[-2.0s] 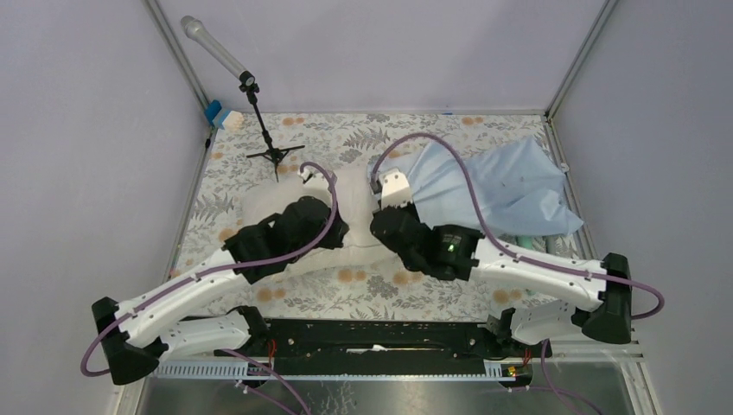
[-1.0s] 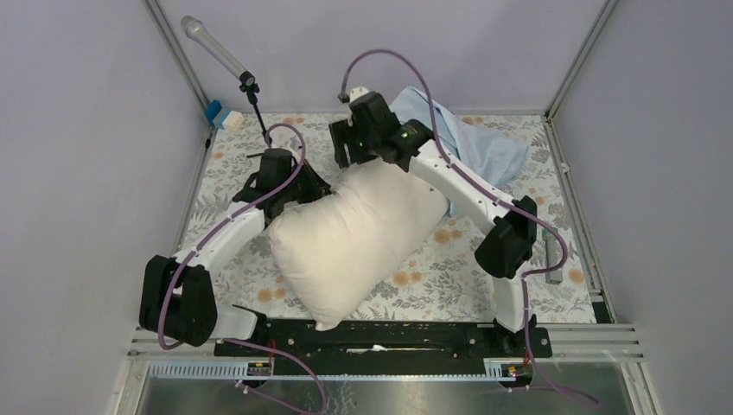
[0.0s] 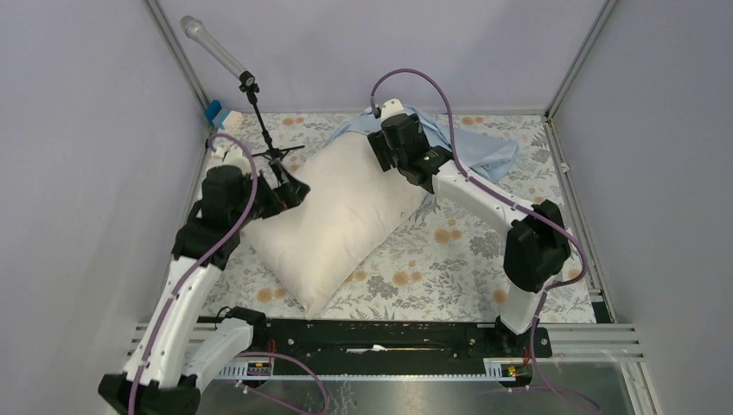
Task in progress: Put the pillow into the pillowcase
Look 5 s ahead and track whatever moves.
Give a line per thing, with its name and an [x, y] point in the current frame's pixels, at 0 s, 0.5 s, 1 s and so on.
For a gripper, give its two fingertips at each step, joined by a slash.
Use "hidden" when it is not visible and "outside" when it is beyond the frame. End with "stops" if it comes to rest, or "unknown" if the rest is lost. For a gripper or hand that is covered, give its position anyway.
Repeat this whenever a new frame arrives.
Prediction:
white pillow: [337, 214] [337, 215] [337, 216] [340, 211] [360, 189] [360, 190] [360, 190] [360, 190] [354, 181] stops
light blue pillowcase: [435, 148] [436, 148] [436, 148] [435, 146] [430, 140] [438, 152] [437, 151] [436, 150] [399, 127] [380, 123] [380, 123]
robot's left gripper: [279, 197]/[308, 186] [280, 248]/[304, 230] [263, 252]/[286, 230] [291, 256]/[298, 247] [310, 220]/[310, 220] [308, 230]/[309, 230] [308, 232]/[308, 231] [310, 232]/[311, 231] [328, 222]/[328, 222] [315, 215]/[315, 214] [314, 214]/[314, 213]
robot's right gripper: [389, 154]/[415, 142] [394, 149]/[412, 141] [405, 142]/[405, 142] [401, 144]/[401, 144] [371, 205]/[371, 205] [351, 164]/[379, 152] [343, 145]/[362, 134] [352, 128]/[352, 128] [317, 166]/[319, 164] [380, 183]/[415, 171] [401, 201]/[426, 198]

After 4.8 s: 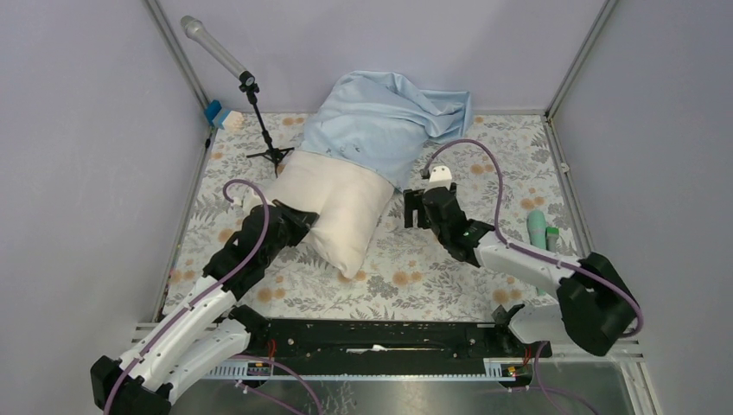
white pillow: [352, 177] [350, 176] [352, 177] [360, 180] [366, 184] [362, 186] [358, 186] [353, 187] [350, 191] [352, 195] [350, 187]
light blue pillowcase: [380, 124] [380, 122] [396, 126] [439, 139] [461, 142] [429, 130] [413, 128] [388, 125] [364, 122] [362, 123] [355, 123]
robot's left gripper: [314, 215]/[315, 214] [313, 214]/[313, 213] [311, 211]/[311, 210] [310, 176]/[311, 175] [300, 189]/[315, 175] [253, 167]/[286, 154] [271, 221]/[303, 209] [276, 224]/[300, 210] [275, 235]/[302, 219] [290, 252]/[316, 237] [311, 262]/[332, 244]
robot's right gripper: [408, 208]/[435, 203] [390, 195]/[414, 192] [402, 183]/[406, 183] [381, 147]/[381, 147] [346, 123]/[346, 123] [332, 144]/[332, 144] [325, 131]/[325, 131] [330, 133]/[362, 124] [354, 166]/[380, 147] [364, 152]/[373, 145] [364, 152]/[364, 152]

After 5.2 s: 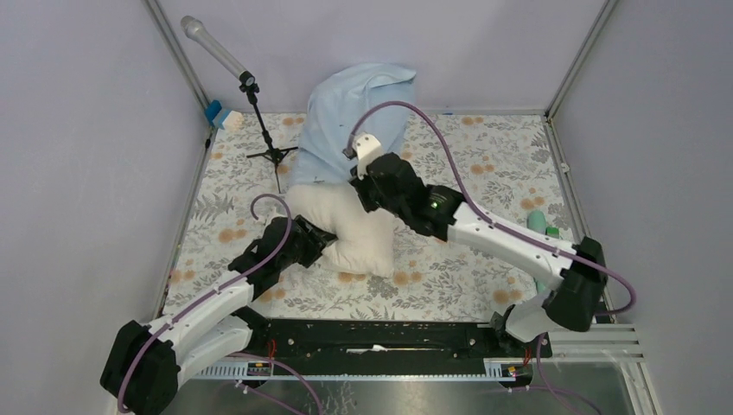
white pillow: [349, 183] [356, 179] [389, 187] [393, 191] [394, 191] [395, 189] [396, 188] [397, 186] [397, 185] [396, 184] [403, 175]
light blue pillowcase: [352, 124] [369, 124] [452, 150] [449, 170] [450, 170] [451, 169] [451, 168] [452, 167] [453, 165] [454, 163] [469, 147]
robot's left gripper: [326, 247]/[334, 237] [327, 221]/[328, 219] [327, 209]/[328, 207] [328, 207]/[330, 206] [329, 204]/[331, 203] [329, 204]/[331, 202] [331, 201]/[333, 200] [333, 197]/[334, 196] stops
robot's right gripper: [357, 186]/[357, 186] [371, 173]/[371, 173] [364, 198]/[369, 195] [412, 228]/[438, 223] [413, 258]/[439, 255] [421, 243]/[423, 243] [399, 219]/[402, 218] [409, 245]/[417, 243] [415, 242]/[428, 242] [412, 233]/[412, 233] [372, 162]/[372, 162]

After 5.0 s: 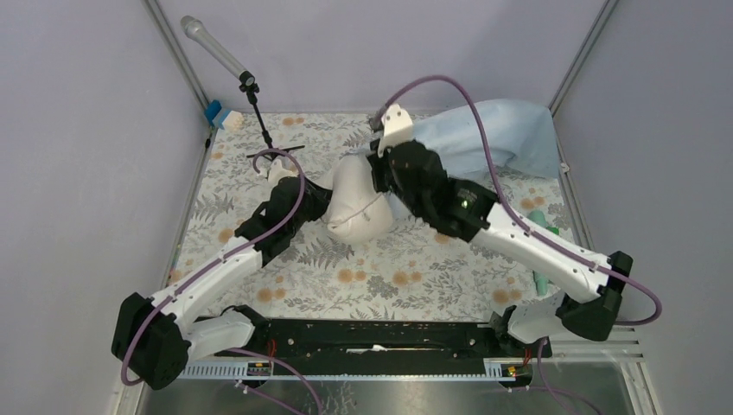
white pillow: [403, 175] [405, 179] [398, 181] [384, 178] [383, 178] [384, 178] [384, 178] [386, 175] [391, 168] [381, 163] [385, 156]
light blue pillowcase: [470, 147] [438, 121] [425, 126] [411, 133] [410, 134] [410, 133] [410, 133] [408, 137] [403, 148] [426, 152] [440, 163]
robot's left gripper: [333, 194]/[335, 193] [304, 193]/[332, 180] [315, 236]/[340, 226] [324, 244]/[342, 229] [329, 248]/[344, 231] [338, 241]/[345, 230] [341, 237]/[343, 234] [341, 236]/[342, 234] [340, 218]/[342, 217] [337, 183]/[341, 180] [301, 144]/[318, 133]
robot's right gripper: [371, 159]/[371, 159] [347, 128]/[347, 128] [334, 133]/[336, 133] [340, 145]/[372, 132] [368, 195]/[393, 178] [379, 179]/[392, 171] [373, 183]/[399, 168] [386, 173]/[386, 173] [340, 211]/[340, 211] [352, 158]/[352, 158] [385, 64]/[385, 64]

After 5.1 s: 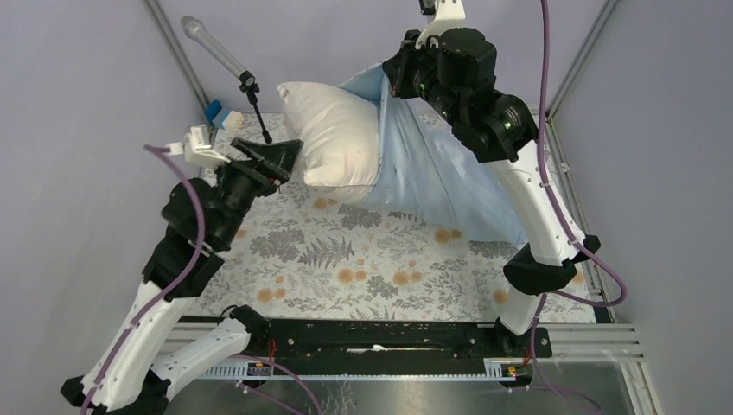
white pillow: [387, 154] [389, 138] [389, 140] [389, 141] [386, 138] [380, 126] [374, 115] [361, 108] [386, 110] [425, 113] [424, 117]
light blue pillowcase: [442, 167] [440, 163] [439, 163] [438, 163] [429, 162] [403, 160] [376, 159] [346, 154] [379, 146] [425, 134] [425, 135]
robot's left gripper: [284, 152]/[300, 140] [283, 201]/[299, 186] [302, 183]/[307, 167] [318, 171]/[320, 156] [328, 163]/[330, 151] [341, 152]/[341, 151] [324, 81]/[324, 81] [307, 11]/[307, 11] [346, 18]/[346, 18] outside outside
robot's right gripper: [386, 63]/[386, 63] [390, 57]/[390, 57] [390, 57]/[390, 57] [387, 58]/[387, 58] [386, 58]/[386, 58] [386, 58]/[386, 58] [434, 36]/[434, 36] [444, 45]/[444, 45] outside [470, 23]/[470, 23] [463, 8]/[463, 8]

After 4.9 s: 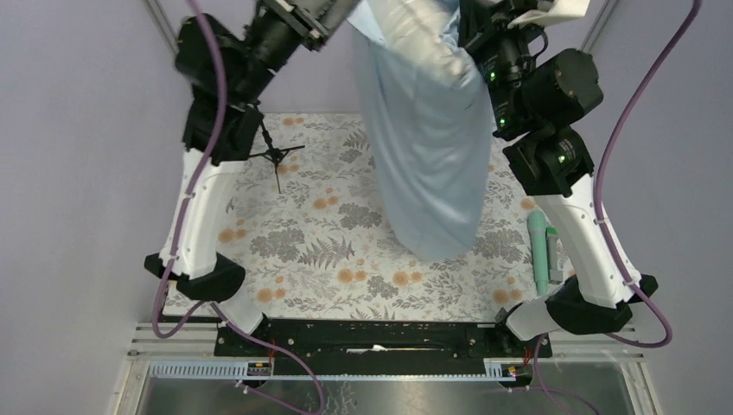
white pillow: [427, 115] [407, 131] [400, 131] [393, 131] [390, 131] [389, 132] [400, 137] [403, 157] [402, 182] [402, 198] [405, 199]
light blue pillowcase: [427, 132] [410, 155] [404, 154] [398, 154] [395, 154] [394, 155] [405, 151] [412, 167] [412, 183] [412, 193] [412, 194]
robot's left gripper: outside [350, 39]/[350, 39] [326, 26]/[326, 26] [316, 24]/[316, 24] [316, 22]/[316, 22] [316, 23]/[316, 23] [306, 23]/[306, 23] [306, 70]/[306, 70] [320, 195]/[320, 195] [340, 244]/[340, 244] [322, 255]/[329, 245]
robot's right gripper: outside [455, 43]/[458, 43] [471, 34]/[508, 37] [451, 147]/[488, 156] [454, 105]/[490, 114] [435, 118]/[435, 119] [463, 16]/[463, 16] [423, 7]/[423, 7] [322, 106]/[322, 106] [296, 164]/[296, 164] [325, 171]/[354, 156]

